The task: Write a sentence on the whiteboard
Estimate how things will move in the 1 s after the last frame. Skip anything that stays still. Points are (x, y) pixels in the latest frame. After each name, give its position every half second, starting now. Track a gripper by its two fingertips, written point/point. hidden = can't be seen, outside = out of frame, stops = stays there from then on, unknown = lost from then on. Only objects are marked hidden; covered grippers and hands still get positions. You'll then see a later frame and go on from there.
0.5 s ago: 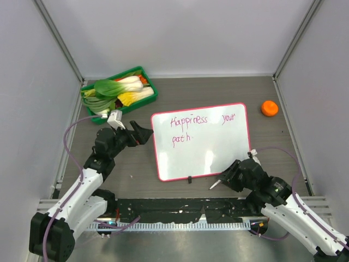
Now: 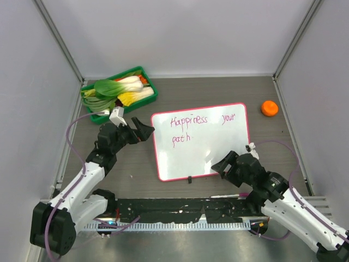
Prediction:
robot's left gripper: (139, 130)/(153, 127) (134, 127)/(149, 122) (124, 126)/(141, 120)
robot's right gripper: (213, 168)/(224, 177) (209, 144)/(225, 147) (221, 119)/(240, 122)

